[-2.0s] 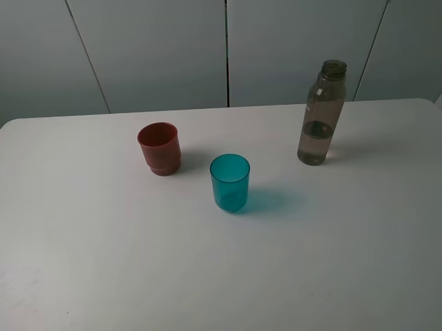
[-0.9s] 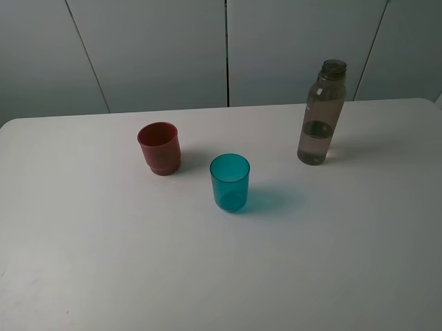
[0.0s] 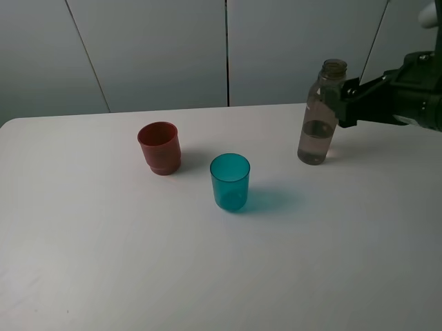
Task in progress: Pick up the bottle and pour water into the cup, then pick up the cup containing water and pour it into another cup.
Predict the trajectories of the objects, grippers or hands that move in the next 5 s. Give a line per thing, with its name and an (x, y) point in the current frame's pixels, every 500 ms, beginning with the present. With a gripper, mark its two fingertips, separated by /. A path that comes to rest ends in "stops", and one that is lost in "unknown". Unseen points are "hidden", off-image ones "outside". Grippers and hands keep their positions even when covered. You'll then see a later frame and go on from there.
smoky transparent bottle: (322, 114) (322, 114) (322, 114) (322, 114) (322, 114) (326, 112) (325, 114) (313, 121) (301, 128) (298, 133) (298, 133)
black robot gripper: (323, 95)/(369, 93) (316, 115)/(363, 115) (299, 130)/(350, 124) (296, 118)/(346, 116) (297, 108)/(344, 108) (305, 108)/(340, 110) (303, 111)/(338, 109) (292, 125)/(323, 111) (280, 139)/(308, 114) (284, 147)/(300, 116) (288, 148)/(295, 116)

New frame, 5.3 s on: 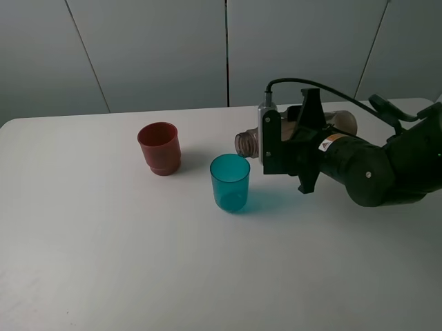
smoky transparent bottle: (298, 133) (297, 128) (296, 123) (295, 116) (292, 106) (293, 103) (295, 102) (295, 106) (293, 111) (293, 113) (290, 83)
black robot gripper: (291, 148)/(291, 116) (292, 144)/(288, 112) (294, 139)/(284, 108) (294, 133)/(280, 102) (291, 123)/(276, 92) (291, 120)/(277, 90) (293, 119)/(278, 89) (294, 122)/(277, 93) (293, 127)/(275, 98) (291, 130)/(275, 100) (270, 99)/(299, 74)

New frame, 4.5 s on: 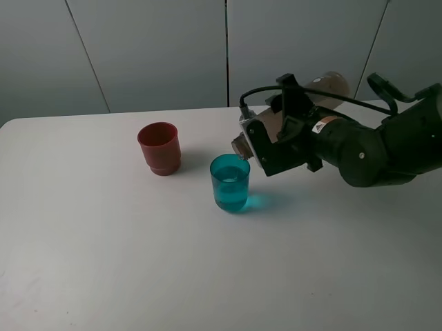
smoky transparent bottle: (293, 114) (290, 84) (323, 78) (318, 95) (315, 104) (314, 107) stops
black robot gripper: (292, 131)/(274, 101) (271, 100)/(298, 76) (299, 81)/(333, 70) (295, 95)/(329, 87) (293, 104)/(326, 96) (286, 101)/(329, 92) (281, 63)/(325, 53) (277, 38)/(315, 24) (267, 138)/(303, 111) (256, 180)/(287, 148) (245, 197)/(269, 162)

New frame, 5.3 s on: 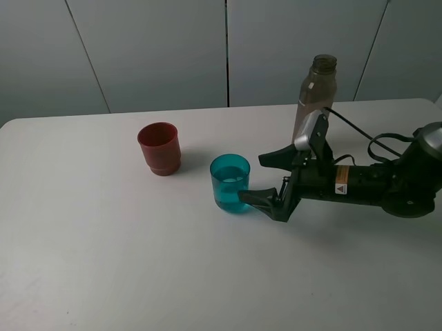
teal translucent cup: (230, 182) (230, 182) (229, 182) (229, 181) (229, 181) (229, 183) (230, 184) (232, 169) (233, 155) (226, 136) (216, 115)
black robot gripper: (238, 196)/(259, 160) (233, 197)/(251, 161) (228, 197)/(244, 163) (222, 200)/(237, 164) (214, 204)/(231, 164) (211, 203)/(228, 165) (212, 197)/(227, 167) (212, 182)/(225, 154) (213, 167)/(224, 142) (205, 147)/(220, 122) (196, 126)/(216, 102)

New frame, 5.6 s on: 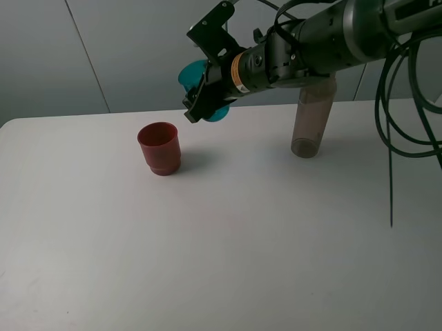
teal translucent cup: (205, 90) (201, 86) (193, 88) (187, 90) (186, 90) (184, 89) stops
black robot gripper: (184, 101)/(211, 77) (180, 95)/(206, 72) (172, 99)/(197, 73) (168, 104)/(189, 74) (171, 105)/(186, 73) (173, 106)/(183, 72) (175, 107)/(181, 71) (176, 107)/(179, 70) (180, 106)/(176, 70) (184, 105)/(174, 69) (184, 105)/(174, 69)

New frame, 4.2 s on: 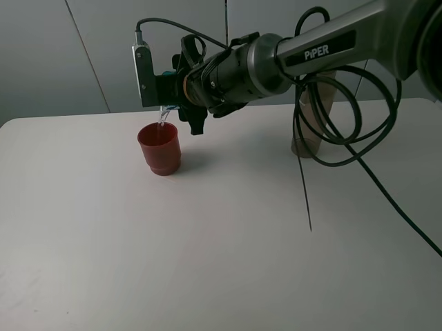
teal translucent cup: (183, 88) (184, 86) (184, 86) (178, 92) (177, 99) (175, 99) (173, 97) (170, 92) (192, 92) (231, 115) (252, 148)
black robot gripper: (182, 106)/(175, 70) (184, 105)/(174, 69) (184, 105)/(174, 69) (180, 111)/(167, 75) (182, 116)/(164, 82) (181, 115)/(161, 84) (179, 114)/(158, 83) (173, 110)/(155, 76) (183, 111)/(191, 77) (211, 129)/(234, 102) (229, 158)/(253, 136)

